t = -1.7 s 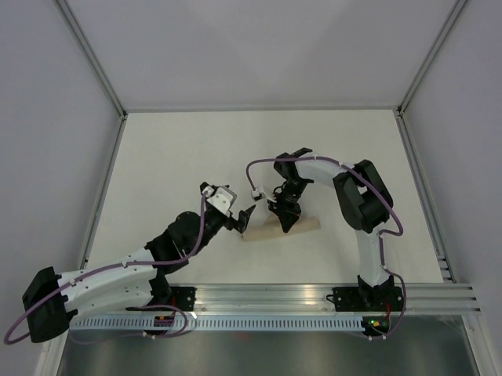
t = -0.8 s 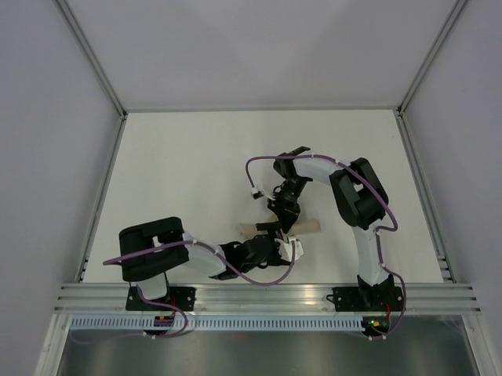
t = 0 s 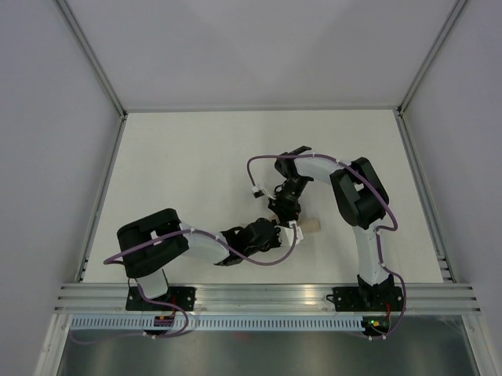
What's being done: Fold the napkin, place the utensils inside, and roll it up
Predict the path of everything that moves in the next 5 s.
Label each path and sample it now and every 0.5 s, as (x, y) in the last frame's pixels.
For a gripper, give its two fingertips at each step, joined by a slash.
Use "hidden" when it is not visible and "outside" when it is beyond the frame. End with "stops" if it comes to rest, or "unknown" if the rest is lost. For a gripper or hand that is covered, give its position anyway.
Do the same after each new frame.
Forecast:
rolled beige napkin: (281, 227) (283, 226) (289, 224) (291, 224) (291, 225) (289, 229) (286, 230) (284, 226) (283, 222) stops
robot's left gripper: (279, 228)/(279, 228) (282, 227)/(282, 227) (288, 226)/(288, 226) (291, 225)/(291, 225) (290, 227)/(290, 227) (286, 233)/(286, 233) (282, 232)/(285, 233) (263, 210)/(274, 212) (224, 179)/(242, 182) (252, 202)/(270, 222) (277, 214)/(285, 239)
robot's right gripper: (285, 233)/(285, 228) (293, 214)/(295, 202) (321, 183)/(329, 167) (313, 224)/(317, 201) (305, 242)/(306, 219) (298, 235)/(298, 216) (295, 231)/(294, 227) (293, 230)/(292, 225) (293, 224)/(293, 220) stops

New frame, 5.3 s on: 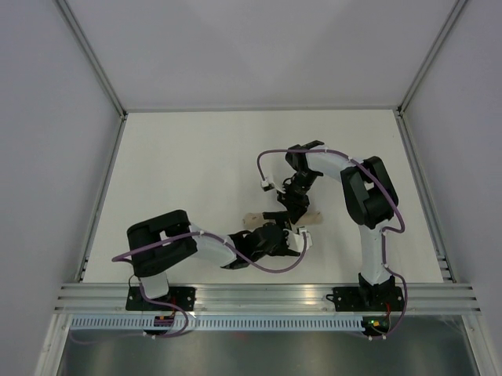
rolled beige napkin: (283, 219) (283, 220) (283, 219) (284, 216) (287, 209) (289, 199) (290, 195) (292, 193) (293, 192) (293, 191) (285, 193)
robot's left gripper: (283, 212)/(289, 236) (285, 214)/(288, 227) (286, 220)/(286, 220) (288, 218)/(288, 218) (291, 211)/(291, 211) (291, 200)/(291, 200) (294, 195)/(294, 195) (294, 193)/(294, 193) (293, 192)/(293, 192) (290, 192)/(294, 190) (279, 193)/(288, 190)
robot's right gripper: (293, 224)/(292, 221) (293, 225)/(292, 222) (293, 227)/(293, 220) (307, 197)/(310, 189) (339, 159)/(349, 151) (349, 155)/(362, 146) (349, 161)/(362, 152) (349, 166)/(362, 156) (349, 167)/(363, 157) (349, 170)/(363, 160) (349, 172)/(362, 162)

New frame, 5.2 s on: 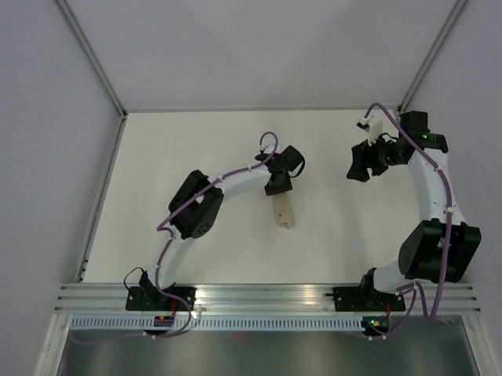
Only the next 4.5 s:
robot's left gripper: (273, 193)/(282, 191) (265, 193)/(276, 193) (263, 193)/(276, 192) (265, 193)/(278, 194) (266, 191)/(280, 191) (266, 193)/(280, 194) (264, 189)/(278, 190) (263, 183)/(277, 184) (234, 163)/(249, 162) (211, 181)/(229, 179)
robot's right gripper: (348, 175)/(361, 166) (347, 178)/(360, 169) (347, 179)/(360, 169) (347, 179)/(360, 170) (347, 180)/(360, 171) (347, 181)/(360, 172) (347, 182)/(360, 174) (348, 183)/(361, 175) (346, 178)/(361, 170) (352, 164)/(371, 159)

